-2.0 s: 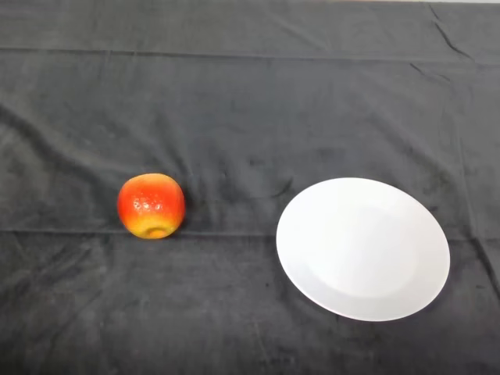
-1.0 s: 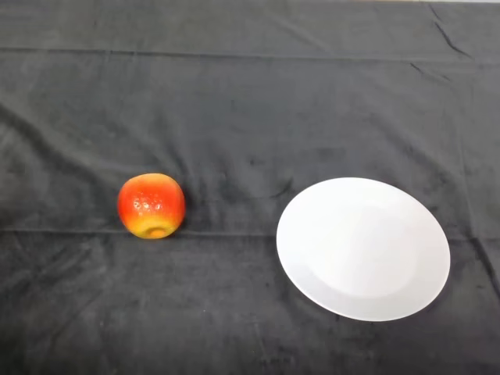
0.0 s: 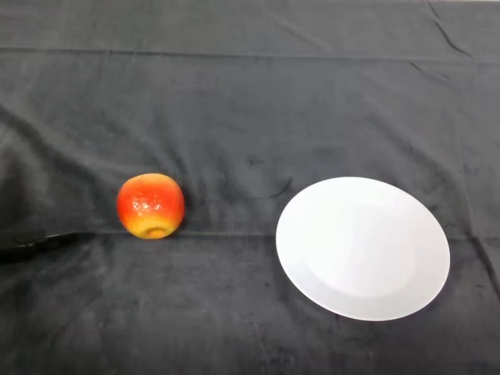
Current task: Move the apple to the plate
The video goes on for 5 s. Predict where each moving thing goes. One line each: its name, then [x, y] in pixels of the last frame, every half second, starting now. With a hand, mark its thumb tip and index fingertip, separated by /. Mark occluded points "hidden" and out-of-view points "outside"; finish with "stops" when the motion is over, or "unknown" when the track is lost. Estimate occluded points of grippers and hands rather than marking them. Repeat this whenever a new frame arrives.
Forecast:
red and yellow apple: [151, 205] [151, 205] [151, 205] [151, 205] [155, 195] [166, 191] [197, 164] [255, 167] [305, 177] [326, 209] [325, 223]
black robot hand: [76, 236]/[0, 141] [115, 246]/[24, 138] [151, 248]/[71, 132] [174, 250]/[106, 130] [179, 220]/[170, 159] [187, 217]/[184, 157] [216, 195]/[217, 127] [272, 205]/[280, 128] [314, 217]/[339, 143] [329, 250]/[366, 180] [324, 262]/[362, 149]

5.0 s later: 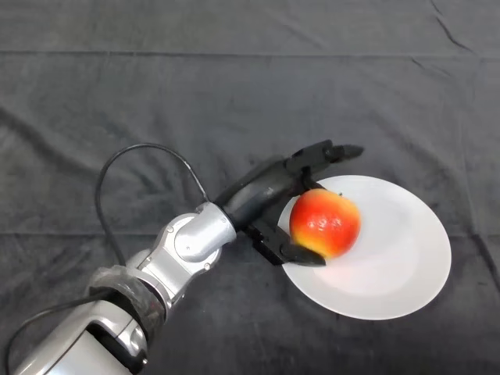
red and yellow apple: [325, 223] [357, 240] [372, 244] [333, 235] [317, 241] [340, 238] [361, 238] [344, 245] [361, 239] [345, 240] [355, 239]
black robot hand: [324, 262]/[362, 149] [309, 284]/[346, 129] [275, 264]/[298, 107] [210, 241]/[204, 80] [141, 223]/[85, 70] [87, 204]/[0, 66] outside outside outside outside outside

